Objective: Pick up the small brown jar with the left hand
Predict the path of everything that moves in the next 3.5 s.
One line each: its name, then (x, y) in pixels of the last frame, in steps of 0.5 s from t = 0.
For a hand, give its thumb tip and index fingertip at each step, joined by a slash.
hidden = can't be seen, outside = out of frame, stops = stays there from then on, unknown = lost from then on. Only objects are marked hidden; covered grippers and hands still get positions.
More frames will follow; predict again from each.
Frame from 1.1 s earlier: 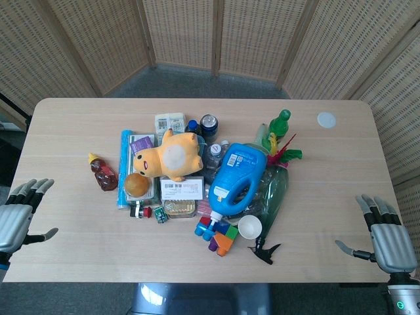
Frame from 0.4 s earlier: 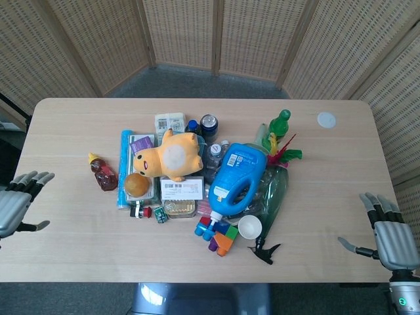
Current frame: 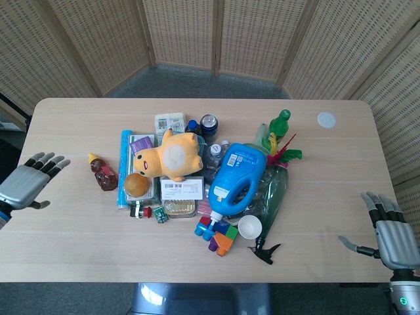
small brown jar with yellow cap: (104, 173) (104, 173) (104, 173) (104, 173) (104, 173) (101, 179) (95, 159) (89, 118)
left robot hand: (50, 203)/(70, 161) (67, 203)/(85, 164) (83, 193)/(98, 157) (88, 195)/(104, 159) (94, 195)/(109, 159) (98, 193)/(110, 166) (94, 170)/(105, 145) (89, 132)/(100, 101)
right robot hand: (339, 236)/(362, 194) (336, 237)/(358, 194) (335, 238)/(356, 194) (336, 237)/(357, 194) (336, 236)/(357, 194) (336, 237)/(356, 194) (333, 238)/(354, 194) (330, 240)/(350, 196)

